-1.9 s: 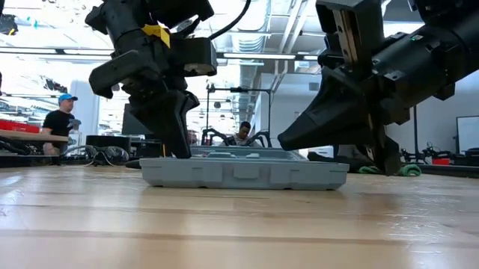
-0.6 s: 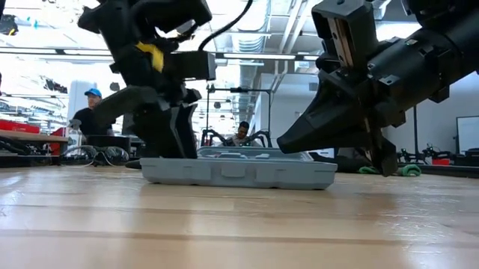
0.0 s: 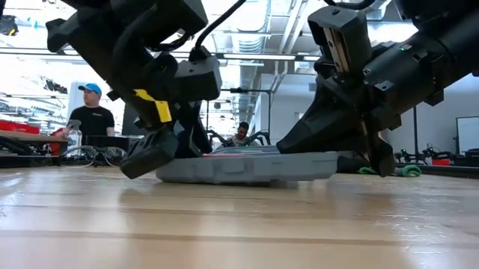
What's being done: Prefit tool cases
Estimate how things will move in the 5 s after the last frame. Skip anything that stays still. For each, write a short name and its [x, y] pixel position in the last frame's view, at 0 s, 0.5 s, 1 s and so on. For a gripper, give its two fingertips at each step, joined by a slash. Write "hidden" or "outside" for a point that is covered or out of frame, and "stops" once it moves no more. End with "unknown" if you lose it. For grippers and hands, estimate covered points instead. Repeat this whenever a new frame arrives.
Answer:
gray plastic tool case: [247, 165] [251, 165] [256, 164] [258, 164] [264, 165] [267, 165] [268, 165] [269, 165] [268, 165] [265, 165] [263, 165]
left gripper: [210, 164]/[197, 166] [212, 166]/[199, 167] [214, 168]/[202, 168] [215, 169]/[203, 168] [219, 169]/[207, 169] stops
right gripper: [281, 153]/[277, 144] [287, 159]/[282, 148] [292, 164]/[286, 152] [287, 154]/[281, 142] [271, 139]/[265, 127] [261, 137]/[255, 124] [256, 103]/[252, 90] [256, 92]/[253, 79] [263, 118]/[259, 106] [271, 130]/[266, 119] [278, 142]/[273, 132]

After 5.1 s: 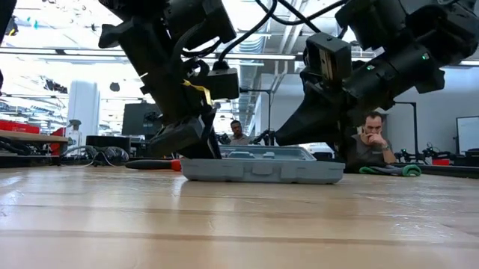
gray plastic tool case: [263, 165] [268, 165] [265, 165] [261, 165] [262, 165] [260, 165] [279, 163] stops
red-handled claw hammer: hidden hidden hidden [258, 161] [259, 161] [258, 161] [265, 153] [272, 132] [249, 89] [163, 140] [134, 155]
left gripper: [221, 170]/[209, 169] [228, 169]/[217, 168] [231, 167]/[219, 167] [233, 164]/[221, 166] [235, 164]/[225, 165] [232, 164]/[223, 164] [234, 163]/[228, 158] [239, 143]/[233, 137] [220, 94]/[214, 90] [154, 117]/[160, 112] [111, 140]/[118, 138]
right gripper: [279, 145]/[275, 134] [271, 157]/[266, 149] [266, 164]/[260, 156] [265, 165]/[260, 158] [266, 165]/[261, 158] [266, 165]/[261, 158] [282, 144]/[276, 134] [295, 87]/[290, 75] [315, 62]/[311, 52] [320, 70]/[315, 59] [323, 75]/[317, 64]

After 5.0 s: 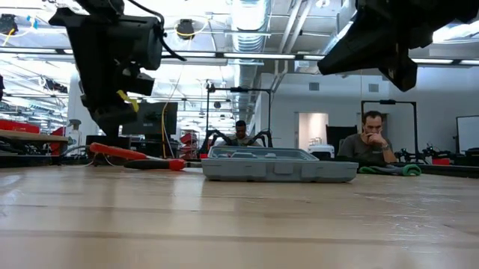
red-handled claw hammer: [134, 155] [134, 155] [135, 155] [136, 155] [132, 164] stops
black and red bit driver: [165, 164] [165, 164] [165, 163] [165, 162] [154, 165] stops
left gripper: [111, 140]/[118, 138] [135, 144]/[141, 141] [147, 153]/[154, 150] [159, 162]/[168, 159] [162, 160]/[171, 158] [193, 150]/[195, 152] [224, 141]/[219, 147] [228, 149]/[221, 153] [220, 162]/[214, 161] [218, 165]/[211, 164] [216, 165]/[210, 164]
right gripper: [323, 75]/[317, 64] [325, 84]/[320, 73] [320, 97]/[315, 88] [315, 110]/[309, 102] [321, 111]/[314, 102] [305, 124]/[299, 113] [290, 136]/[283, 124] [293, 148]/[286, 133] [316, 159]/[311, 145] [321, 160]/[317, 147] [310, 154]/[307, 140]

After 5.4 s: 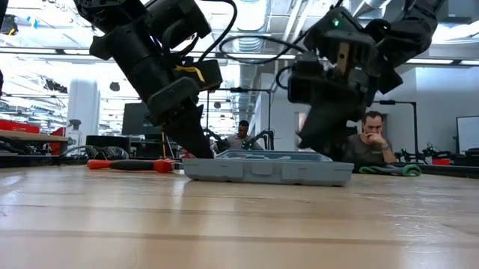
left gripper: [215, 165]/[209, 164] [217, 165]/[211, 163] [229, 148]/[222, 148] [235, 123]/[203, 121] [238, 100]/[187, 105] [227, 108]/[176, 108] [215, 123]/[167, 114] [209, 130]/[179, 122] [209, 136]/[199, 132] [216, 137]/[206, 134] [225, 138]/[215, 135]
right gripper: [301, 148]/[299, 134] [324, 168]/[320, 151] [327, 169]/[322, 151] [328, 169]/[323, 152] [328, 169]/[323, 152] [325, 169]/[319, 153] [322, 169]/[316, 155] [319, 169]/[312, 155] [316, 168]/[308, 156] [316, 168]/[308, 156] [313, 166]/[306, 152]

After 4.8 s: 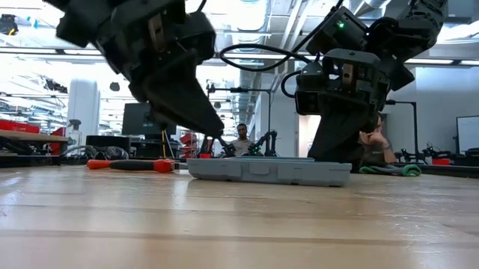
gray plastic tool case: [269, 171] [266, 171] [284, 171] [284, 172] [269, 172] [254, 171] [239, 171] [241, 171] [241, 170] stops
black and red bit driver: [154, 165] [154, 165] [154, 165] [154, 165] [147, 165] [139, 165] [132, 165] stops
red-handled screwdriver: hidden hidden hidden hidden hidden hidden [225, 162] [225, 162] [228, 157] [232, 150] [234, 147]
left gripper: [219, 138]/[210, 134] [231, 138]/[222, 136] [272, 183]/[261, 179] [273, 183]/[263, 179] [279, 168]/[251, 165] [286, 153]/[239, 151] [292, 137]/[227, 137] [217, 144]/[213, 137] [197, 151]/[203, 146] [195, 133]/[202, 129] [190, 135]/[195, 127]
right gripper: [316, 168]/[308, 155] [311, 164]/[303, 149] [328, 168]/[320, 154] [319, 161]/[315, 135] [313, 162]/[309, 136] [307, 162]/[303, 137] [302, 162]/[297, 138] [302, 163]/[297, 145] [301, 165]/[295, 154] [301, 168]/[297, 160] [302, 168]/[298, 159]

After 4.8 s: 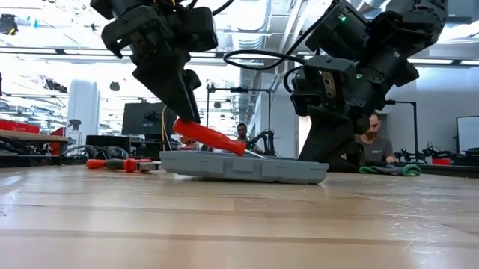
gray plastic tool case: [243, 167] [243, 167] [244, 169] [247, 172] [248, 172] [248, 172] [248, 172] [248, 172] [246, 172] [280, 176] [292, 175]
red-handled screwdriver: [234, 147] [234, 147] [235, 147] [232, 110] hidden hidden hidden [182, 166] hidden [182, 166] [182, 166]
left gripper: [192, 126]/[199, 123] [188, 149]/[190, 134] [188, 152]/[189, 134] [185, 112]/[183, 91] [171, 116]/[173, 101] [165, 145]/[171, 137] [159, 161]/[171, 158] [162, 109]/[154, 104] [156, 183]/[148, 179] [180, 182]/[172, 178] [187, 177]/[181, 173]
right gripper: [302, 168]/[298, 159] [302, 168]/[297, 159] [301, 168]/[295, 159] [306, 167]/[301, 158] [306, 160]/[300, 147] [308, 159]/[304, 148] [310, 159]/[305, 148] [309, 160]/[305, 149] [299, 167]/[294, 159] [341, 170]/[335, 159] [323, 169]/[318, 159]

